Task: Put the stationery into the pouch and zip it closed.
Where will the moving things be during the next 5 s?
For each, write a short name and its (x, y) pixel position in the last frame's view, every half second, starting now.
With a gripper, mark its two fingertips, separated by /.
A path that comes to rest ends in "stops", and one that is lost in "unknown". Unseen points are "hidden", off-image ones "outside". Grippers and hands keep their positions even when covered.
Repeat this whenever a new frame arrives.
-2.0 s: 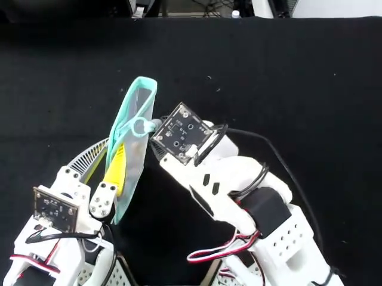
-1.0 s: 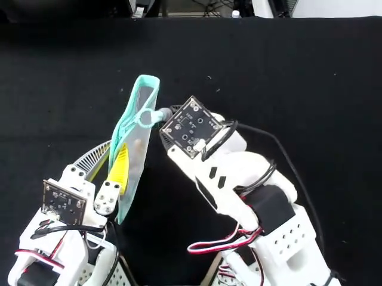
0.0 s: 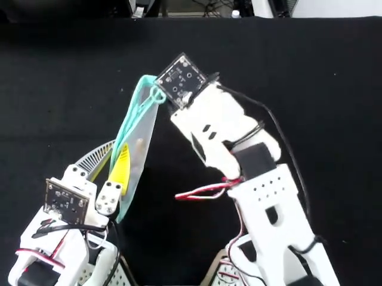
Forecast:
translucent pouch with teal trim: (134, 146) (137, 144) (139, 143) (135, 142) (129, 142) (83, 136) (82, 134) (98, 134) (85, 133) (122, 147) (128, 175)
left gripper: (121, 138)/(127, 143) (122, 138)/(128, 142) (124, 137)/(130, 141) (117, 137)/(124, 140) (109, 137)/(116, 141) (68, 135)/(76, 138) (81, 121)/(89, 123) (104, 109)/(112, 111) (82, 106)/(91, 107) (144, 109)/(152, 112) (162, 156)/(182, 166)
right gripper: (167, 93)/(172, 87) (186, 72)/(192, 67) (191, 66)/(197, 62) (194, 73)/(205, 66) (196, 81)/(216, 73) (207, 110)/(222, 104) (227, 147)/(235, 144) (240, 164)/(247, 163) (243, 167)/(249, 166) stops

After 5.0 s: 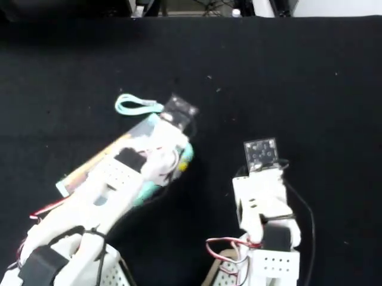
left gripper: (162, 156)/(182, 166) (138, 115)/(160, 123) (64, 149)/(84, 150) (64, 167)/(73, 166) (73, 179)/(81, 178) (73, 179)/(81, 178) (88, 179)/(95, 179) (86, 178)/(94, 178) (73, 179)/(81, 178) (67, 180)/(75, 178) (67, 180)/(75, 178)
right gripper: (244, 166)/(251, 165) (244, 166)/(251, 165) (244, 166)/(251, 165) (244, 166)/(251, 165) (244, 166)/(251, 165) (245, 191)/(251, 190) stops

